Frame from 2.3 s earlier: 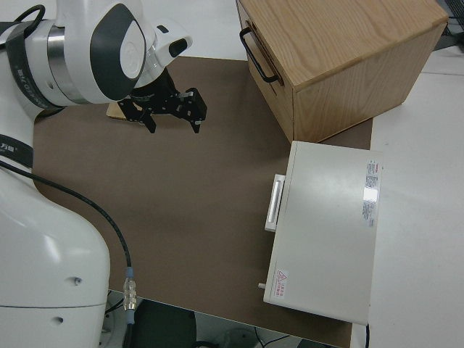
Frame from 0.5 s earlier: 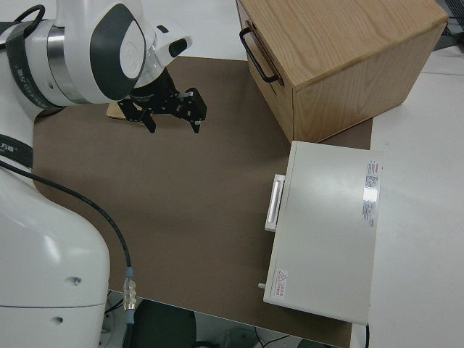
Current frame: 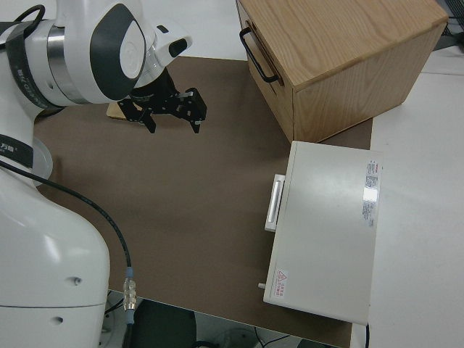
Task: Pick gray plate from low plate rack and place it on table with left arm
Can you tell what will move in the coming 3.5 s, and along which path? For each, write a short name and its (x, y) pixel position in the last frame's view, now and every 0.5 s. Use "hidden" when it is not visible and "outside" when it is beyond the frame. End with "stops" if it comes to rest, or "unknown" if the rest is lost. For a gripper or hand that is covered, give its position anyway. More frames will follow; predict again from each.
gray plate: (25, 162) (26, 169) (28, 175) (29, 177) stops

